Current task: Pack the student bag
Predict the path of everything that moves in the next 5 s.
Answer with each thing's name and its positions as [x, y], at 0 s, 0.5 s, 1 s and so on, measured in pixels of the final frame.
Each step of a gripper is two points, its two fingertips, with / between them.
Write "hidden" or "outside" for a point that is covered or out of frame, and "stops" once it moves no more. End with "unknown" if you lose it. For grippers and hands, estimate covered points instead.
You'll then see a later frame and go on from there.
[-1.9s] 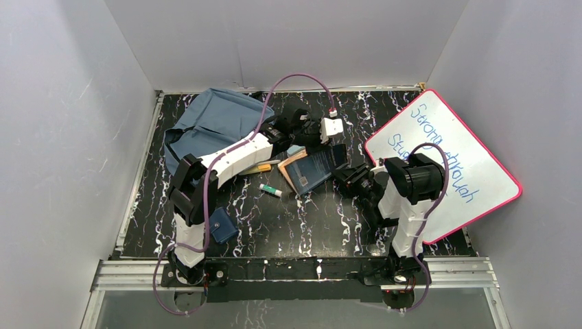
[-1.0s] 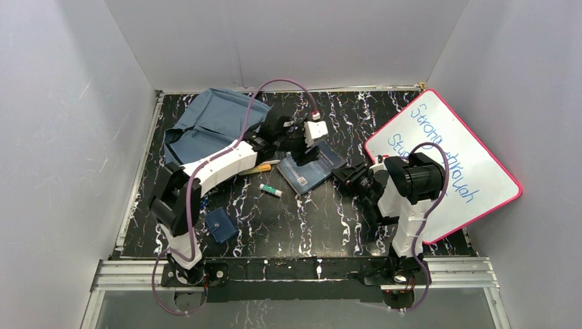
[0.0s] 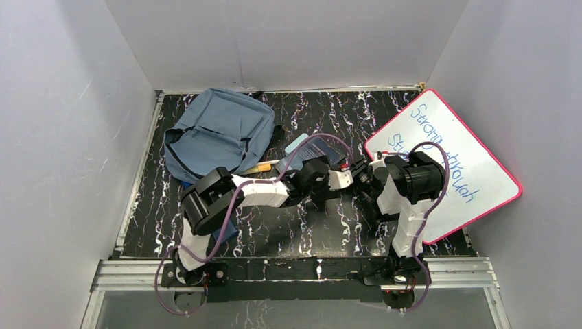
dark blue book: [308, 164] [308, 161] [306, 159] [306, 161] [307, 161] [302, 155] [297, 164] [291, 171] [288, 173] stops
robot's left gripper: [317, 164]/[325, 188] [321, 158]/[325, 178] [320, 168]/[320, 171] [316, 169]/[317, 172] [321, 154]/[322, 158] [299, 136]/[302, 141] [296, 161]/[298, 166] [284, 158]/[286, 162] [284, 158]/[284, 163] [284, 165]/[284, 170] [284, 164]/[284, 169]
robot's right gripper: [332, 165]/[333, 167] [332, 165]/[333, 167] [331, 166]/[332, 168] [336, 145]/[342, 149] [352, 146]/[363, 150] [351, 152]/[369, 145] [336, 148]/[352, 128] [333, 153]/[346, 130] [310, 171]/[315, 142] [305, 175]/[306, 153] [302, 177]/[302, 165]

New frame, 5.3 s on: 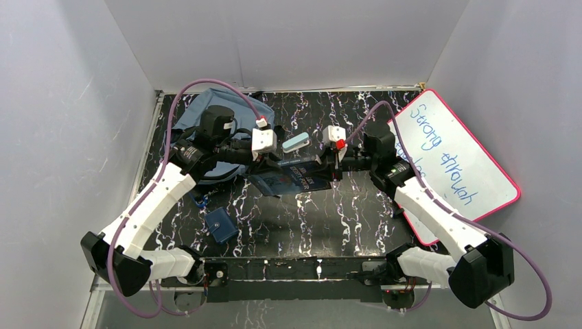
dark blue book: [290, 177] [312, 164] [316, 163] [316, 165] [315, 167] [315, 168] [314, 169] [314, 169] [315, 169] [322, 167] [328, 165]
blue-grey backpack: [219, 135] [219, 135] [219, 135] [219, 135] [219, 135] [219, 135] [219, 135] [219, 135] [219, 136] [234, 141] [244, 145]
orange highlighter: hidden [256, 169] [256, 169] [256, 169] [256, 169] [256, 169] [256, 169] [256, 169] [256, 169] [274, 163] [289, 157]
white pen: hidden [263, 161] [263, 161] [263, 161] [263, 161] [263, 161] [263, 161] [263, 161] [263, 161] [278, 157] [292, 153]
robot's left gripper: [284, 163]/[284, 168] [254, 146]/[262, 156] [228, 166]/[238, 171] [227, 171]/[234, 177] [221, 166]/[228, 172] [221, 170]/[227, 175] [219, 170]/[220, 171] [223, 136]/[225, 137] [239, 122]/[240, 124] [273, 116]/[275, 117] [284, 118]/[288, 122]
robot's right gripper: [302, 173]/[302, 169] [322, 163]/[324, 161] [327, 162]/[330, 160] [327, 164]/[330, 163] [326, 165]/[328, 164] [325, 167]/[327, 165] [324, 168]/[326, 166] [323, 167]/[326, 165] [326, 169]/[328, 167] [331, 167]/[333, 165] [342, 165]/[345, 164]

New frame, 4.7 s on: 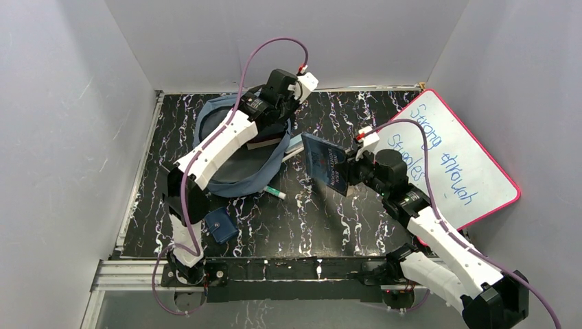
robot's left gripper: [283, 110]/[285, 112] [268, 140]/[276, 149] [251, 154]/[262, 164] [268, 155]/[279, 164] [269, 159]/[280, 167] [265, 163]/[276, 172] [257, 161]/[269, 170] [248, 171]/[259, 180] [250, 175]/[253, 178] [258, 136]/[259, 137] [262, 111]/[264, 113]

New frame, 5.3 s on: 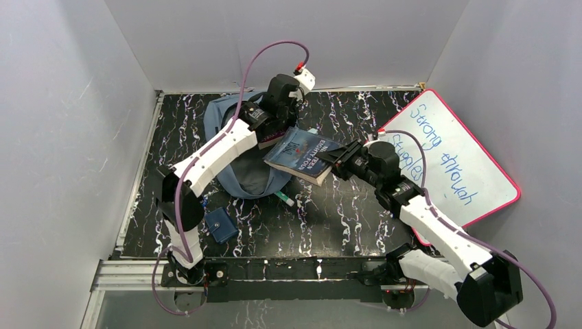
dark blue book: [303, 155] [299, 154] [293, 149] [281, 133] hidden hidden hidden hidden hidden hidden hidden
blue-grey backpack: [251, 144] [256, 144] [259, 144] [261, 143] [262, 141] [263, 137] stops
light blue stapler: [305, 136] [309, 135] [313, 134] hidden hidden [319, 130] stops
robot's left gripper: [272, 99]/[274, 100] [282, 97]/[283, 98] [283, 98]/[285, 99] [284, 99]/[285, 100] [287, 102]/[289, 103] [288, 103]/[289, 104] [288, 106]/[289, 108] stops
robot's right gripper: [317, 155]/[318, 157] [312, 145]/[313, 148] [308, 148]/[309, 151] [295, 128]/[296, 131] [282, 121]/[283, 123] [280, 112]/[281, 114] [278, 110]/[279, 113] [277, 111]/[282, 122] [283, 115]/[289, 126] [283, 120]/[284, 122] [278, 113]/[282, 120]

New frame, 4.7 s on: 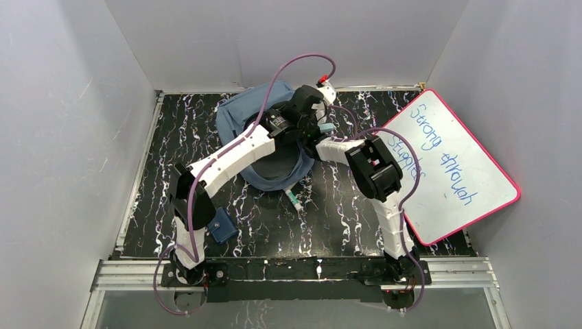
robot's left gripper: [288, 107]/[290, 108] [288, 108]/[289, 110] [288, 108]/[289, 109] [275, 101]/[277, 102] [266, 88]/[267, 90] [258, 117]/[269, 124] [220, 120]/[235, 121] [214, 139]/[226, 137] [218, 138]/[225, 137] [222, 137]/[229, 137] [224, 138]/[226, 138]
robot's right gripper: [280, 116]/[281, 119] [279, 115]/[285, 125] [287, 116]/[294, 127] [300, 132]/[313, 139] [316, 170]/[332, 173] [313, 169]/[329, 170] [311, 158]/[327, 157] [302, 151]/[315, 149] [301, 155]/[313, 153] [302, 161]/[313, 158] [302, 161]/[313, 159]

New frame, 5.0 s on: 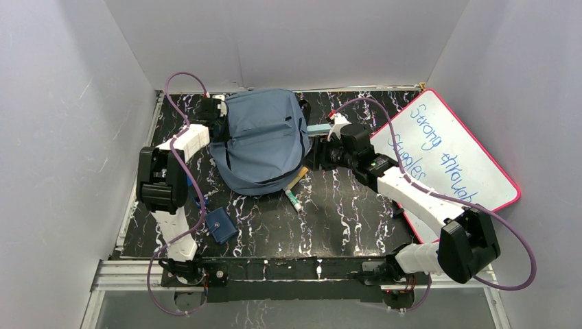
robot's left gripper: [224, 138]/[226, 138] [222, 133]/[224, 133] [223, 132]/[225, 132] [222, 140]/[224, 140] [224, 150]/[225, 149] [221, 145]/[223, 145] [220, 141]/[222, 140] [220, 140]/[222, 140] [221, 140]/[222, 140] [219, 139]/[224, 138] [203, 131]/[213, 125]
robot's right gripper: [302, 161]/[313, 159] [300, 159]/[311, 157] [285, 148]/[295, 143] [252, 154]/[257, 144] [238, 163]/[241, 151] [228, 152]/[231, 143] [224, 150]/[226, 141] [221, 148]/[223, 140] [218, 144]/[220, 140] [219, 142]/[219, 142] [220, 145]/[220, 145]

